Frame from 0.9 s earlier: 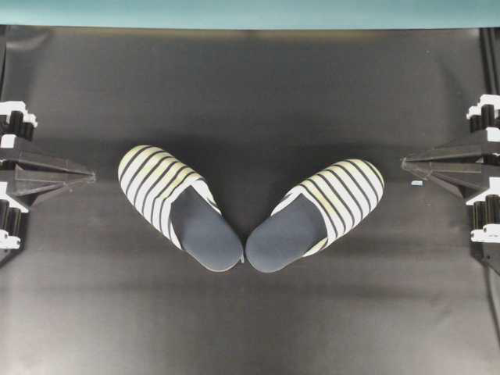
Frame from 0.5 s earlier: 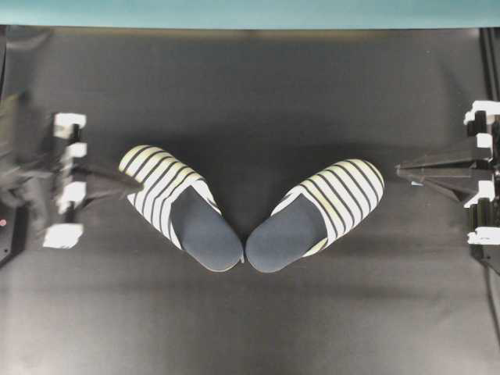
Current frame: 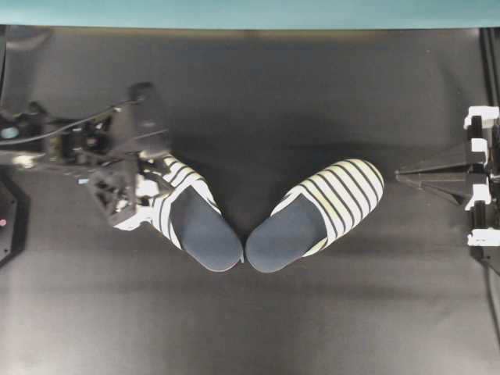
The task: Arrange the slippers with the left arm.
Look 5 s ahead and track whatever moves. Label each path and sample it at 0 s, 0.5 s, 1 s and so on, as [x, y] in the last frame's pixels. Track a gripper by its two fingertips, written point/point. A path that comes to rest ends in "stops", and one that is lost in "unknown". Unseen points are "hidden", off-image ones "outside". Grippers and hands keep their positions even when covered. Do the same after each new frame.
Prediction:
striped slipper: [179, 207] [179, 207] [179, 208] [183, 206] [201, 198] [212, 194] [212, 196] stops
left gripper: [173, 162]/[164, 200] [165, 166]/[173, 197] [165, 175]/[171, 192] [172, 177]/[175, 184] [194, 167]/[194, 176] [208, 161]/[206, 172] [209, 159]/[207, 178] [210, 158]/[208, 184] [246, 165]/[236, 198] [307, 180]/[282, 218] [321, 190]/[306, 211]
right gripper: [396, 173]/[396, 178] [400, 171]/[400, 177] [402, 172]/[402, 178] [403, 172]/[403, 177] [403, 171]/[403, 177] [403, 171]/[403, 177] [403, 172]/[403, 178] [404, 173]/[404, 179] stops

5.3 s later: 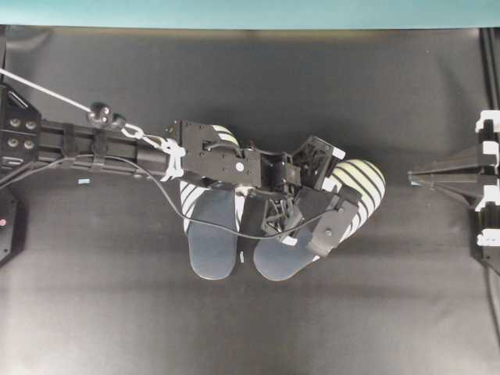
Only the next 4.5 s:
striped slipper: [320, 219] [322, 214] [291, 178] [279, 182] [278, 191] stops
left gripper: [325, 195]/[318, 205] [326, 180]/[322, 189] [283, 151]/[283, 160] [270, 155]/[270, 163] [270, 162]/[270, 171] [275, 161]/[272, 182] [281, 158]/[276, 195] [264, 169]/[257, 213] [227, 170]/[222, 217] [204, 166]/[199, 216]

